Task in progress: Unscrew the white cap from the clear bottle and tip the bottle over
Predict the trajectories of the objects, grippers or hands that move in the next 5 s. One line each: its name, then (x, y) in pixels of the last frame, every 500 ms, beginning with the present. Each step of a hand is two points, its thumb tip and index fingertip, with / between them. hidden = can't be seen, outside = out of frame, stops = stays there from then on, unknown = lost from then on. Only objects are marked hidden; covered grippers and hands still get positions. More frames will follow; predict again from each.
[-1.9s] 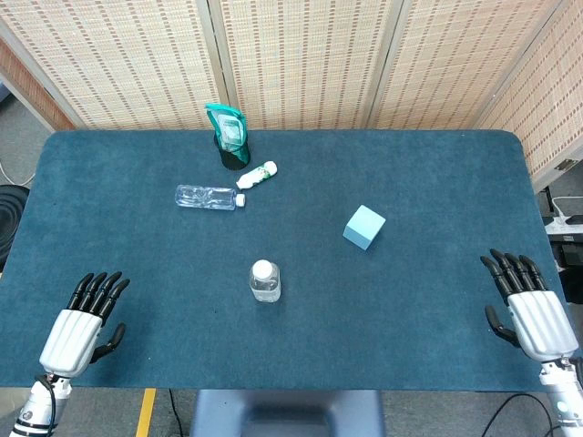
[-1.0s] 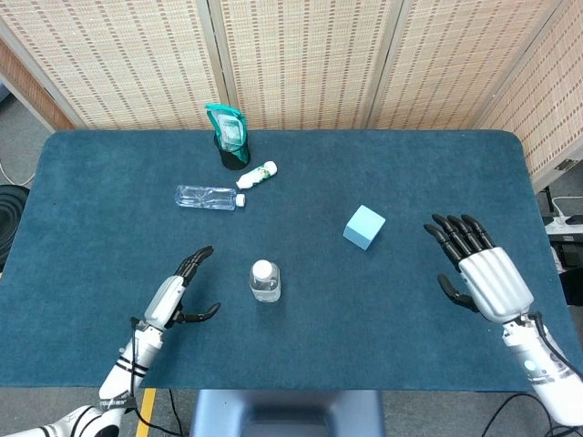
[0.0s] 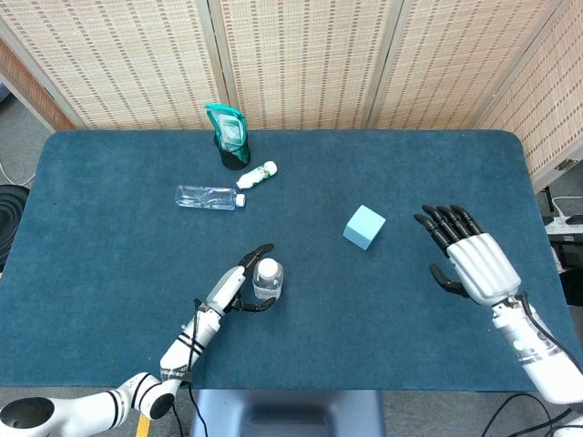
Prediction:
white bottle cap: (268, 268) (270, 265) (273, 267) (277, 267) (286, 272) (286, 266) (283, 263) (282, 265) (280, 269) stops
left robot hand: (274, 299)/(272, 246) (277, 294)/(269, 250) (281, 294)/(267, 258) (283, 295)/(269, 258) (287, 298)/(276, 262) (285, 295)/(273, 260) (285, 293)/(272, 258) (287, 292)/(273, 258) stops
right robot hand: (433, 266)/(415, 216) (401, 270)/(380, 227) (341, 282)/(319, 248) (316, 288)/(296, 252) (303, 292)/(281, 256) (306, 288)/(283, 251) (313, 286)/(293, 250) (309, 289)/(289, 253) (303, 294)/(282, 257) (294, 300)/(271, 263) (302, 295)/(279, 259)

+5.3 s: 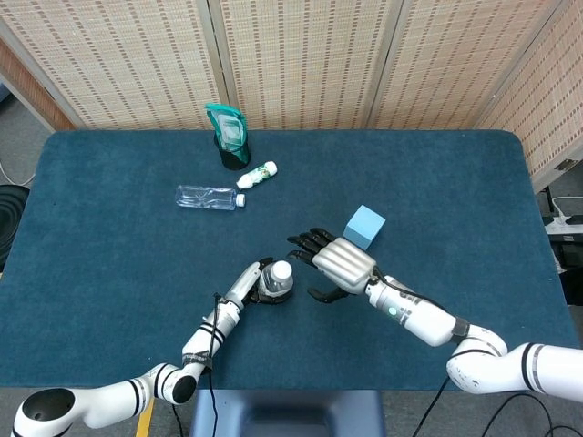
clear bottle with white label: (275, 280) (278, 280) (277, 277) (278, 276) (278, 275) (279, 274) (264, 276) (255, 286) (257, 295) (261, 300) (244, 296)
white bottle cap: (281, 270) (288, 270) (286, 266) (286, 264) (301, 287) (324, 326) (337, 338) stops
left robot hand: (290, 294)/(273, 259) (292, 293)/(276, 259) (291, 290)/(276, 258) (291, 289)/(275, 258) (291, 289)/(275, 257) (291, 290)/(275, 257) (263, 290)/(261, 256) (243, 298)/(257, 256) (247, 308)/(265, 257) (251, 312)/(272, 264) (234, 307)/(256, 258)
right robot hand: (309, 290)/(288, 255) (302, 297)/(278, 259) (302, 304)/(276, 268) (315, 285)/(292, 246) (308, 289)/(286, 250) (304, 290)/(281, 250) (323, 282)/(302, 239) (342, 285)/(322, 240) (364, 295)/(345, 249) (381, 298)/(363, 249) (386, 300)/(368, 250)

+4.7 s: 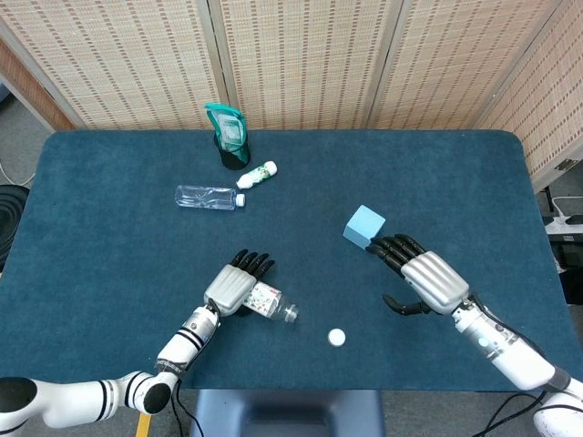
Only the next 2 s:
clear bottle with white label: (261, 299) (233, 295) (230, 299) stops
left robot hand: (251, 310)/(273, 262) (222, 304)/(245, 255) (235, 308)/(241, 261) (216, 304)/(213, 254) (175, 294)/(174, 239)
right robot hand: (384, 297)/(366, 248) (387, 301)/(369, 252) (389, 303)/(372, 254) (412, 308)/(398, 259) (443, 315)/(435, 264)

